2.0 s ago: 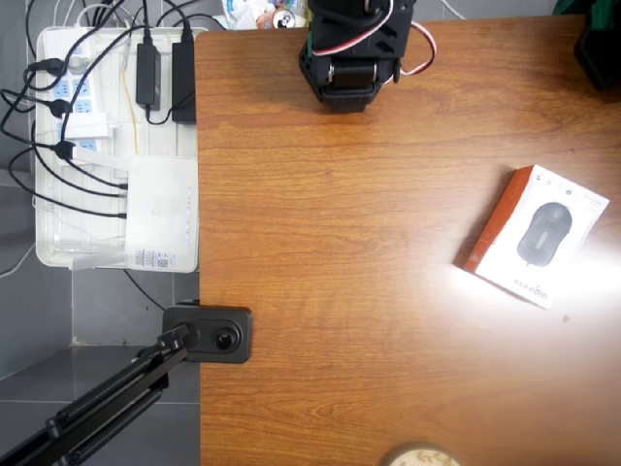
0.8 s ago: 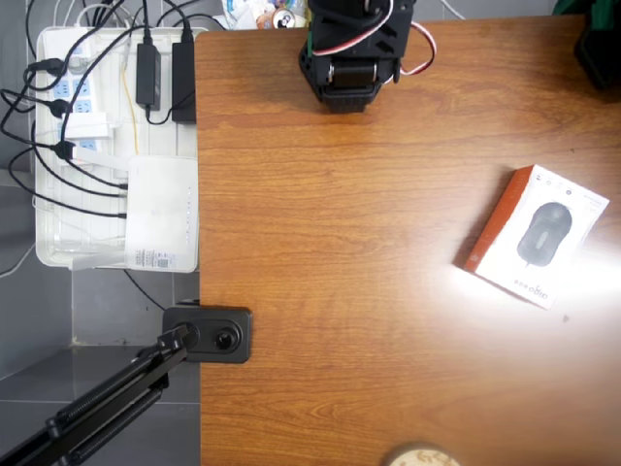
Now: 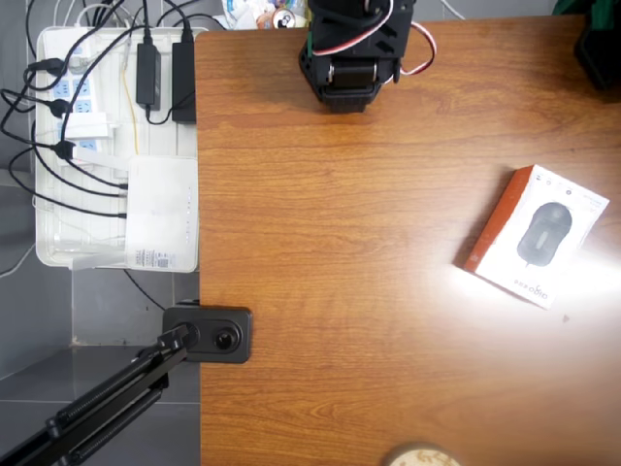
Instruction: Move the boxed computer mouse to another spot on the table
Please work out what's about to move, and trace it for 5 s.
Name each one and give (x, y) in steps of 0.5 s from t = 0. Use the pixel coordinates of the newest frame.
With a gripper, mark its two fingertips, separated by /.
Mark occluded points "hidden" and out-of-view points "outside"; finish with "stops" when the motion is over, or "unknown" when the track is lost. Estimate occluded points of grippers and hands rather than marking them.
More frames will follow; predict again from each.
boxed computer mouse: (537, 236) (537, 236) (537, 236) (537, 236) (537, 236) (537, 236) (537, 236) (537, 236) (537, 236) (536, 236) (528, 260)
black robot gripper: (346, 101)/(348, 89) (346, 101)/(348, 89) (346, 101)/(348, 89) (346, 101)/(348, 89) (346, 101)/(348, 89) (471, 173)/(424, 163) (595, 246)/(499, 237) (615, 265)/(496, 212) (596, 254)/(493, 194) (577, 247)/(489, 195) (571, 269)/(492, 222)

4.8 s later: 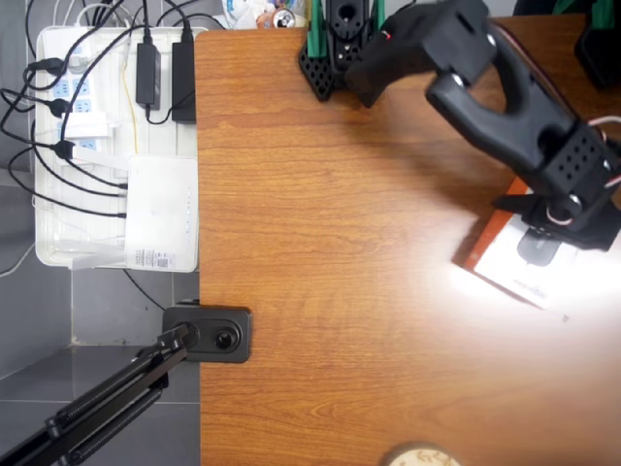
boxed computer mouse: (536, 237) (517, 294) (285, 255) (297, 256) (307, 257) stops
black robot gripper: (572, 247)/(493, 203) (569, 302)/(491, 249) (298, 294)/(309, 217) (296, 294)/(308, 213) (289, 310)/(304, 219) (264, 387)/(291, 267) (314, 200)/(322, 164) (337, 113)/(340, 100) (342, 101)/(344, 89) stops

